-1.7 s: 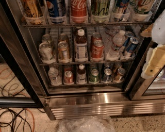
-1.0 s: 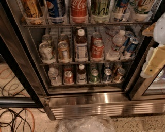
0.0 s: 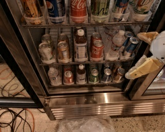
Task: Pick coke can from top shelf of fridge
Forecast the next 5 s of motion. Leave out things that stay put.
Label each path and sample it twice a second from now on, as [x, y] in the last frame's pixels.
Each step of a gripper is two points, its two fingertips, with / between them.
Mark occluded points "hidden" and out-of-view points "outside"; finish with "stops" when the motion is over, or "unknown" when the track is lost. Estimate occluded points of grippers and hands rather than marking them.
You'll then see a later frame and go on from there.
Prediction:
robot gripper: [127, 76]/[138, 35] [126, 74]/[139, 31] [123, 70]/[136, 31] [118, 66]/[133, 31] [114, 62]/[132, 30] [109, 57]/[130, 28] [98, 52]/[126, 26] [86, 48]/[122, 23] [80, 44]/[119, 19] [78, 43]/[118, 18] [76, 43]/[117, 17]

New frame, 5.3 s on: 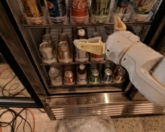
robot gripper: [75, 42]/[116, 17] [72, 40]/[114, 17] [70, 38]/[112, 17] [68, 36]/[110, 16] [67, 34]/[108, 16] [66, 32]/[107, 14] [66, 28]/[104, 10] [70, 23]/[97, 10] [72, 21]/[95, 10] stops

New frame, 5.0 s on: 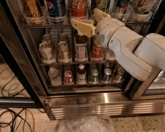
red Coca-Cola can: [79, 8] [79, 8] [79, 8] [79, 8] [79, 8] [79, 8] [79, 7] [79, 7] [79, 7] [78, 4] [77, 2]
robot gripper: [72, 20]/[96, 10] [70, 17]/[92, 7] [68, 14]/[88, 5] [67, 12]/[87, 3] [66, 10]/[87, 1] [67, 9]/[87, 1] [70, 7]/[87, 2] [70, 7]/[87, 2] [69, 7]/[87, 2] [69, 5]/[87, 1] [68, 3]/[86, 0]

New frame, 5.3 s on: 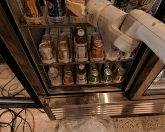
red Coca-Cola can: [77, 1] [77, 1] [78, 1] [77, 1] [77, 1] [77, 1] [76, 1] [74, 4] [73, 6] [74, 11] [77, 18]
robot gripper: [67, 1]/[86, 0] [67, 1]/[86, 0] [68, 1]/[86, 0] [68, 1]/[86, 0] [68, 2]/[86, 0] [67, 2]/[86, 0] [67, 2]/[86, 0] [63, 6]/[84, 0] [60, 9]/[84, 0] [62, 14]/[84, 3] [66, 23]/[88, 11]

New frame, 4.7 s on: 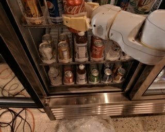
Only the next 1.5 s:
red Coca-Cola can: [74, 13] [79, 21] [84, 34] [90, 49]
robot gripper: [63, 16]/[85, 4] [68, 26]/[89, 14] [73, 39]/[95, 28] [79, 54]/[100, 44]

